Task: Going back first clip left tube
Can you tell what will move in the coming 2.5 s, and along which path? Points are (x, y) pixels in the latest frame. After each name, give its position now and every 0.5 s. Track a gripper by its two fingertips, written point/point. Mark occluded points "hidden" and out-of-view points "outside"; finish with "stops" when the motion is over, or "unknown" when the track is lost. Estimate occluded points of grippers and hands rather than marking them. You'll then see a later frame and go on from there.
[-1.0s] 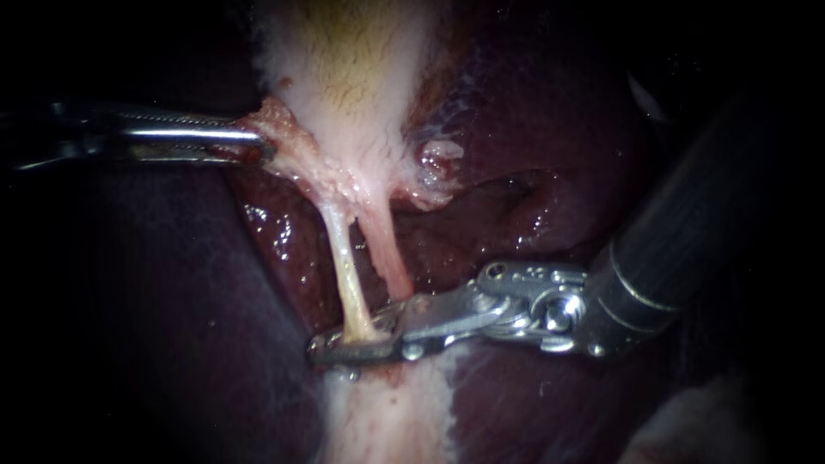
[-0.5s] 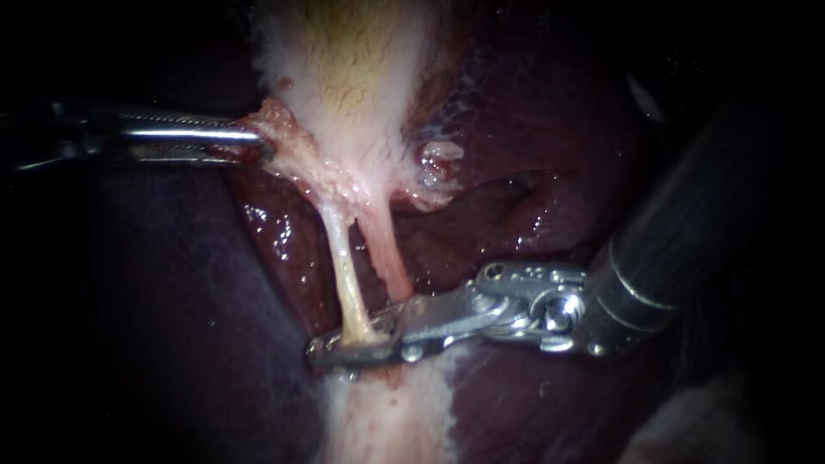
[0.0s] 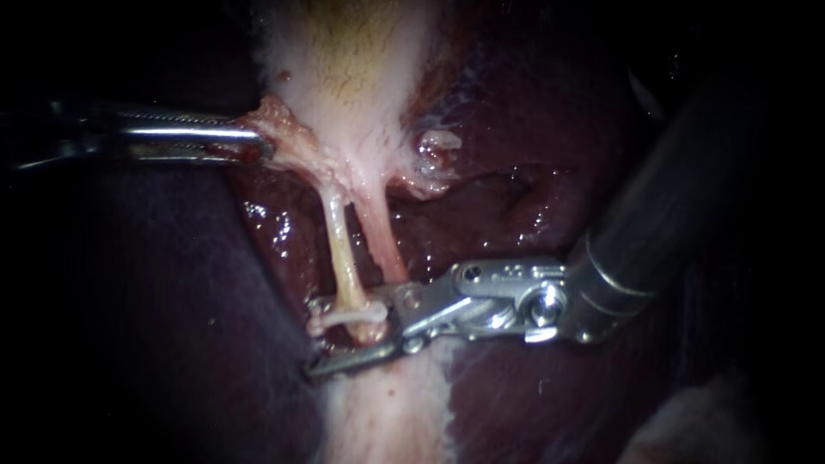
white surgical clip: (347, 317) (349, 312) (351, 307) (354, 303) (358, 306) (362, 308)
left gripper: (268, 138)/(267, 156) (268, 137)/(267, 156) (268, 137)/(267, 156) (271, 138)/(269, 157) (284, 143)/(282, 163) (297, 148)/(294, 169)
right gripper: (312, 305)/(307, 372) (363, 277)/(360, 348) (414, 248)/(414, 324) (458, 225)/(460, 304) (475, 221)/(479, 302) (492, 218)/(498, 300)

